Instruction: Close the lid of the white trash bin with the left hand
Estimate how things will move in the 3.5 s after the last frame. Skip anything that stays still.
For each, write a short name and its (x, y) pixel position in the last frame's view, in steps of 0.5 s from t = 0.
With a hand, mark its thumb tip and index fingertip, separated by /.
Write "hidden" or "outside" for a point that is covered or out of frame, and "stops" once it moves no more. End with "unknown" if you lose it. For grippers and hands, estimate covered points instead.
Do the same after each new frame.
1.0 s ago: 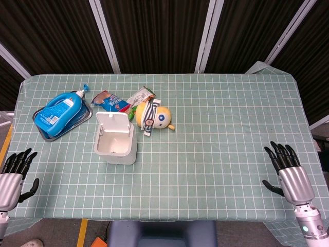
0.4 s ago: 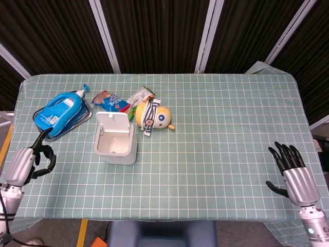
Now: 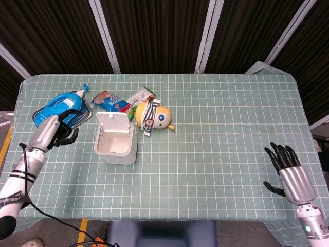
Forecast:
white trash bin: (116, 139) (116, 139) (116, 140) (117, 145) stops
left robot hand: (77, 129)/(82, 113) (113, 117)/(118, 105) (113, 124)/(114, 113) (105, 137)/(110, 126) (101, 153)/(108, 140) (99, 164)/(107, 149) (96, 162)/(105, 139) (47, 189)/(49, 161)
right robot hand: (264, 183)/(265, 148) (268, 182)/(269, 147) (270, 181)/(272, 146) (268, 183)/(270, 148) (268, 184)/(270, 149) (267, 185)/(269, 149) (267, 186)/(268, 150) (263, 188)/(264, 152)

